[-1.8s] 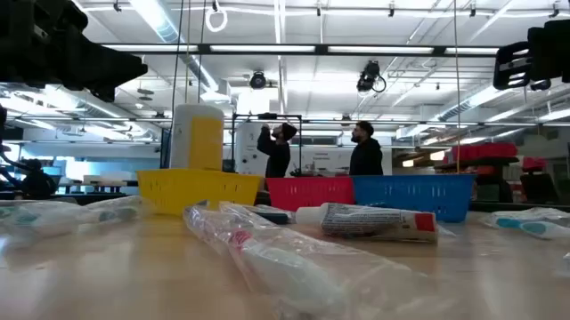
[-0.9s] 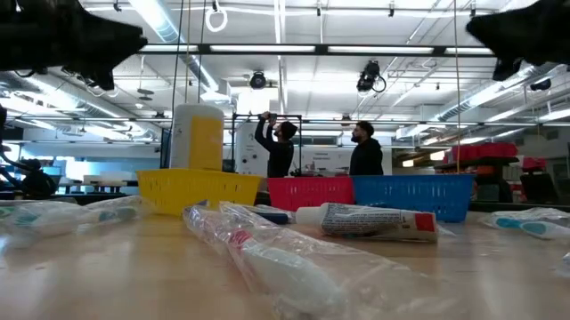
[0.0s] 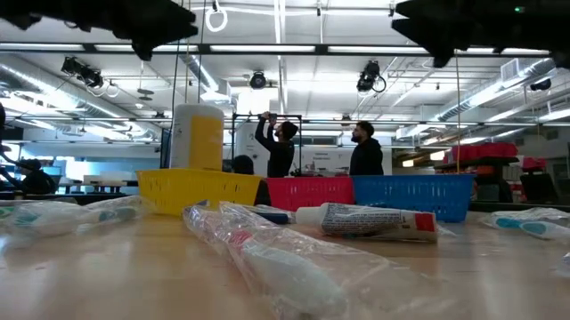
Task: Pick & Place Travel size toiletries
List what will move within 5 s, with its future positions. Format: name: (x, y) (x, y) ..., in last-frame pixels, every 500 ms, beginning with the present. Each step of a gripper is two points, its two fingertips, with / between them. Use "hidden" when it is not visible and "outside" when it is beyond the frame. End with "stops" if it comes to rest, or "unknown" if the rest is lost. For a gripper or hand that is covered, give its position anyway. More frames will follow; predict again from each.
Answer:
wrapped green and white toothbrush: (16, 212) (16, 212) (16, 212) (14, 212) (23, 198) (48, 164) (112, 147) (200, 140) (213, 170) (209, 182) (207, 183)
robot's left gripper: (199, 35)/(197, 22) (165, 77)/(167, 62) (83, 134)/(92, 122) (32, 190)/(45, 187) (5, 220)/(19, 221) (51, 198)/(54, 197) (201, 79)/(203, 77) (244, 111)/(246, 111) (234, 167)/(237, 168) (215, 164)/(224, 167) (205, 97)/(214, 96)
robot's right gripper: (392, 8)/(388, 24) (371, 39)/(370, 54) (372, 46)/(370, 60) (372, 44)/(370, 57) (370, 48)/(369, 60) (370, 49)/(369, 60) (370, 48)/(369, 60) (370, 49)/(369, 62) (370, 53)/(369, 65) (370, 53)/(369, 65) (370, 57)/(369, 70)

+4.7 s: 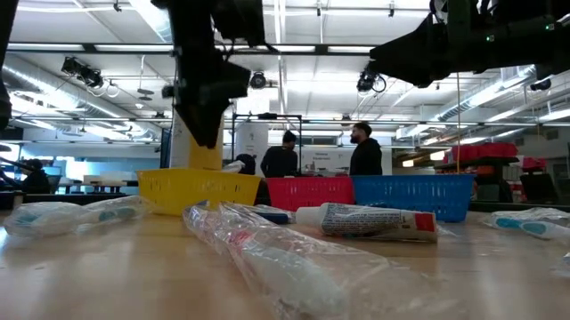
white and red toothpaste tube: (367, 221) (367, 221) (367, 221) (369, 221) (371, 221) (372, 220) (354, 193) (327, 139) (320, 143) (322, 179) (321, 188)
robot's left gripper: (203, 144)/(212, 147) (203, 69)/(208, 68) (197, 71)/(192, 62) (203, 63)/(196, 51) (201, 63)/(193, 49) (202, 62)/(194, 48) (202, 62)/(195, 49) (204, 64)/(199, 52) stops
robot's right gripper: (370, 54)/(369, 65) (370, 59)/(369, 72) (361, 60)/(359, 73) (348, 106)/(335, 123) (350, 192)/(341, 190) (381, 242)/(367, 233) (360, 228)/(355, 225) (308, 105)/(311, 108) (318, 158)/(322, 159) (317, 177)/(322, 177) (300, 154)/(306, 156)

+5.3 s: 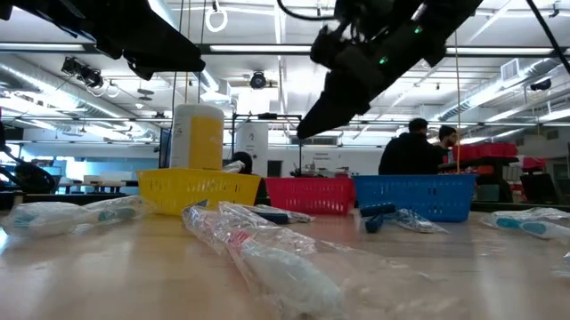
dark blue disposable razor: (376, 218) (376, 218) (376, 218) (376, 218) (378, 218) (377, 215) (354, 187) (359, 154) (396, 137) (413, 155) (417, 188)
small clear plastic toiletry packet: (413, 221) (413, 221) (413, 221) (413, 221) (416, 221) (426, 223) (432, 227) stops
robot's right gripper: (301, 130)/(300, 135) (372, 158)/(350, 165) (387, 192)/(363, 192) (374, 190)/(347, 191) (389, 232)/(361, 227) (374, 230)/(362, 227) (318, 171)/(313, 171) (329, 149)/(326, 148) (369, 137)/(366, 136) (387, 178)/(384, 177) (383, 194)/(380, 192)

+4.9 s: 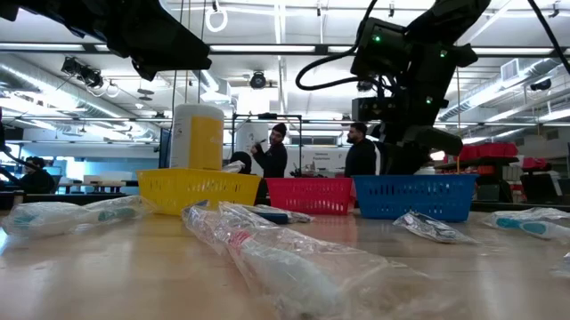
small clear plastic toiletry packet: (432, 228) (432, 228) (432, 228) (432, 228) (432, 228) (435, 228) (434, 229) (424, 229) (431, 143) hidden hidden
robot's left gripper: (210, 64)/(209, 52) (211, 64)/(209, 52) (211, 64)/(209, 52) (210, 64)/(209, 52) (211, 62)/(210, 49) (212, 63)/(212, 50) (215, 69)/(218, 57) stops
robot's right gripper: (385, 194)/(382, 192) (381, 192)/(376, 188) (373, 147)/(364, 144) (406, 118)/(376, 126) (458, 153)/(404, 156) (441, 209)/(392, 198) (448, 234)/(403, 222) (448, 245)/(428, 241) (445, 159)/(431, 163) outside outside

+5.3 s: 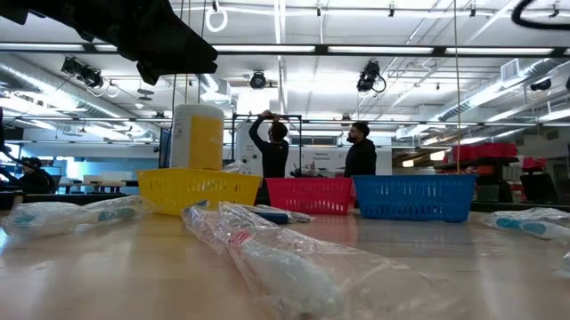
robot's left gripper: (216, 68)/(217, 55) (216, 68)/(217, 55) (216, 68)/(217, 55) (216, 68)/(217, 55) (216, 68)/(217, 55) (216, 68)/(217, 55) (216, 68)/(218, 56) (211, 79)/(212, 65) (156, 148)/(159, 134) (124, 184)/(134, 174) (108, 218)/(122, 210)
robot's right gripper: outside outside outside outside outside outside (411, 13)/(397, 38) (367, 52)/(365, 65) (329, 94)/(334, 99) (330, 99)/(335, 103) (330, 99)/(335, 104)

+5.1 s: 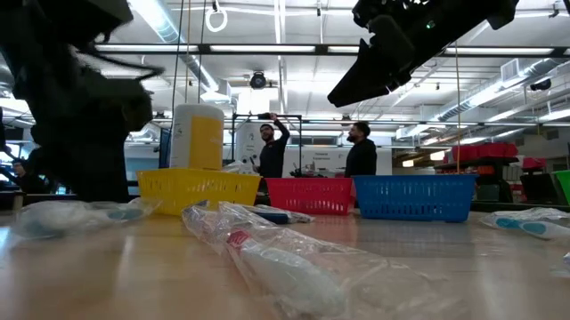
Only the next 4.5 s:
wrapped teal and white toothbrush: (82, 217) (82, 217) (79, 216) (71, 214) (68, 196) (124, 147) (185, 109) (204, 144) (210, 172) (210, 182)
robot's left gripper: (108, 212)/(123, 202) (119, 204)/(139, 192) (127, 208)/(146, 197) (134, 219)/(143, 215) (126, 215)/(129, 214) (186, 102)/(188, 100) (217, 89)/(219, 89) (231, 126)/(234, 126) (233, 154)/(238, 154) (231, 161)/(243, 160)

